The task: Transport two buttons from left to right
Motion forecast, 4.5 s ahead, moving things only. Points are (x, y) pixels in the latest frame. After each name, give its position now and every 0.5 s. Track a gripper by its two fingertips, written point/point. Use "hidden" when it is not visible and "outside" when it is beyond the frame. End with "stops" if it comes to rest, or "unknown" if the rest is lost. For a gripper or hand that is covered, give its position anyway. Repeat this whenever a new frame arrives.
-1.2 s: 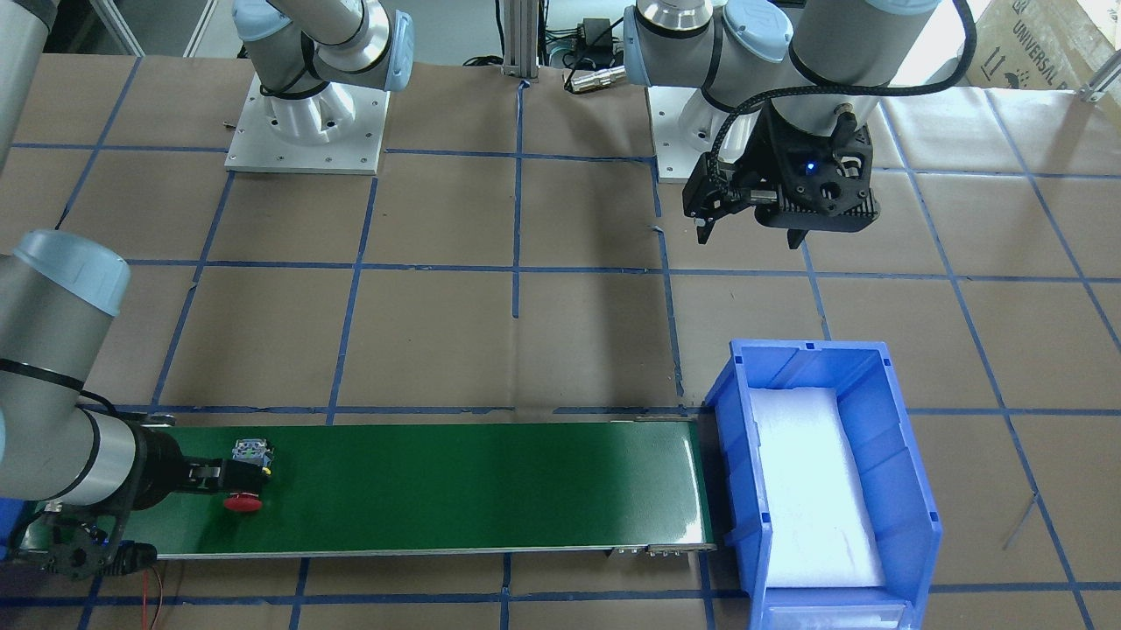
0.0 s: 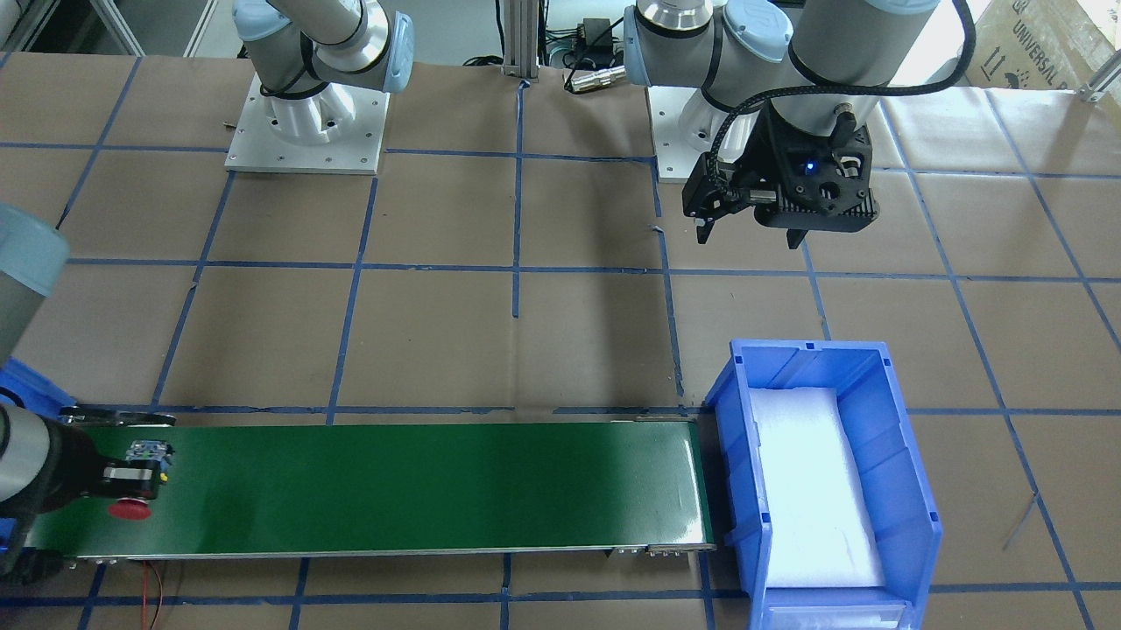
robot's right gripper: (155, 489)/(126, 489) outside outside outside outside outside (77, 421)/outside (280, 319)/(178, 329) (291, 264)/(197, 272) (267, 270)/(170, 275)

